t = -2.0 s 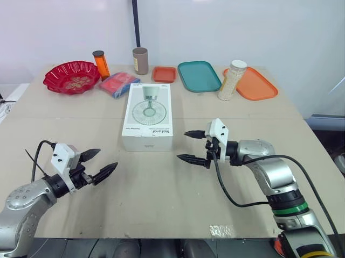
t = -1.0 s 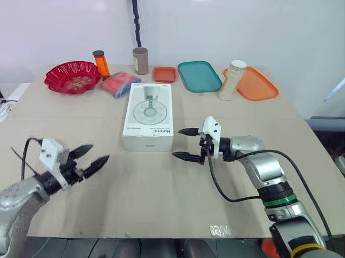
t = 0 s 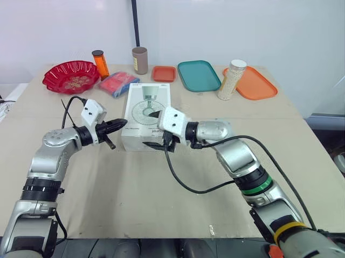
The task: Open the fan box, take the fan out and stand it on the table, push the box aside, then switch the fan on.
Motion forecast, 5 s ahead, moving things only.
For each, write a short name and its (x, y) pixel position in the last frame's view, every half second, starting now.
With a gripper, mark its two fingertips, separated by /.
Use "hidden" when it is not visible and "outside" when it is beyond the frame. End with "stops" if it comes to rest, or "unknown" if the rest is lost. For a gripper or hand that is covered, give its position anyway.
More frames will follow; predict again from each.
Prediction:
left gripper: (126, 120)/(128, 121) (126, 119)/(128, 121) (127, 120)/(129, 121) (128, 120)/(130, 121) (129, 120)/(131, 122) (129, 120)/(131, 122) (130, 120)/(131, 122) (130, 121)/(132, 122) (131, 121)/(132, 123) stops
right gripper: (148, 115)/(142, 142) (149, 114)/(144, 140) (151, 113)/(146, 138) (154, 111)/(147, 135) (155, 101)/(147, 126) (156, 108)/(150, 134) (156, 111)/(151, 137) (156, 111)/(151, 137) (156, 111)/(151, 136) (157, 106)/(151, 131) (162, 93)/(152, 116)

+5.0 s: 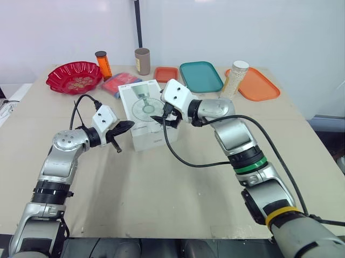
left gripper: (133, 121)/(135, 123) (134, 122)/(135, 124) (125, 123)/(126, 124) (110, 127)/(112, 128) (118, 132)/(121, 134) (109, 130)/(117, 136) (99, 118)/(117, 131) (122, 103)/(135, 115) (126, 108)/(135, 116) (129, 112)/(134, 117) (133, 116)/(134, 117)
right gripper: (160, 92)/(150, 117) (182, 103)/(177, 111) (179, 117)/(177, 119) (174, 124)/(172, 127) (170, 133)/(168, 138) (192, 117)/(183, 128) (198, 106)/(185, 124) (179, 111)/(168, 133) (169, 112)/(160, 134) (159, 113)/(151, 135) (150, 114)/(144, 136)

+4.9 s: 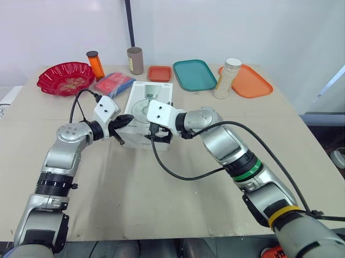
left gripper: (133, 116)/(134, 117) (133, 116)/(135, 118) (133, 117)/(134, 118) (132, 118)/(134, 119) (132, 119)/(134, 120) (132, 118)/(133, 120) (127, 115)/(129, 117) (121, 111)/(123, 113) (116, 108)/(117, 110) (118, 111)/(120, 113) (131, 121)/(133, 123)
right gripper: (150, 114)/(144, 136) (148, 113)/(142, 135) (153, 118)/(147, 141) (162, 127)/(156, 152) (163, 137)/(158, 161) (171, 147)/(164, 169) (171, 147)/(164, 169) (162, 142)/(156, 165) (155, 134)/(148, 158) (154, 124)/(143, 141) (154, 124)/(144, 138)

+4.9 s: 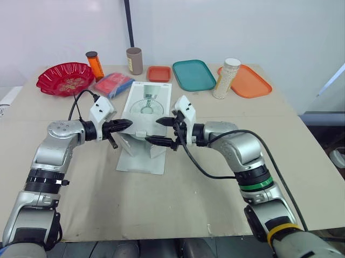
left gripper: (131, 121)/(133, 123) (132, 121)/(134, 123) (134, 121)/(136, 123) (135, 121)/(137, 123) (135, 121)/(136, 123) (130, 119)/(132, 121) (130, 116)/(131, 117) (130, 124)/(132, 126) (123, 140)/(125, 141) (108, 139)/(110, 141) (100, 136)/(102, 138)
right gripper: (156, 121)/(144, 138) (147, 137)/(144, 139) (164, 140)/(163, 142) (173, 140)/(171, 142) (168, 137)/(167, 139) (168, 137)/(167, 139) (159, 125)/(157, 127) (152, 118)/(151, 119) (150, 118)/(149, 120) stops

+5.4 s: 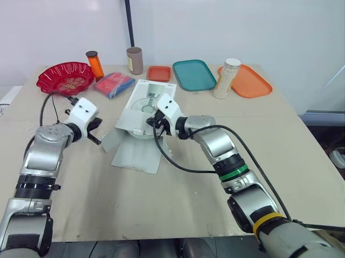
left gripper: (101, 119)/(102, 120) (106, 126)/(107, 128) (110, 133)/(112, 135) (114, 133)/(115, 135) (117, 131)/(118, 133) (115, 129)/(117, 131) (122, 136)/(124, 137) (135, 148)/(137, 149) (139, 144)/(140, 145) (140, 139)/(142, 139) (142, 137)/(144, 135)
right gripper: (147, 120)/(146, 121) (146, 120)/(145, 122) (145, 120)/(144, 122) (145, 120)/(144, 122) (146, 120)/(145, 122) (146, 121)/(145, 123) (149, 120)/(148, 121) (154, 117)/(153, 118) (159, 114)/(158, 116) (162, 112)/(161, 114) (162, 112)/(161, 114)

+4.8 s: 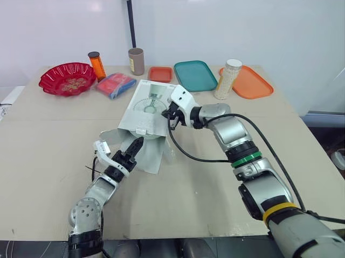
mint green desk fan: (150, 118) (150, 118) (151, 117) (149, 121) (145, 130) (146, 131) (146, 133) (143, 140) (140, 148) (137, 152) (137, 152)
left gripper: (142, 138)/(143, 137) (142, 137)/(144, 133) (142, 133)/(144, 133) (140, 137)/(142, 137) (129, 146)/(131, 146) (131, 141)/(133, 140) (130, 139)/(132, 138) (116, 152)/(118, 151) (103, 165)/(105, 164) (84, 167)/(91, 172) (71, 141)/(90, 161)

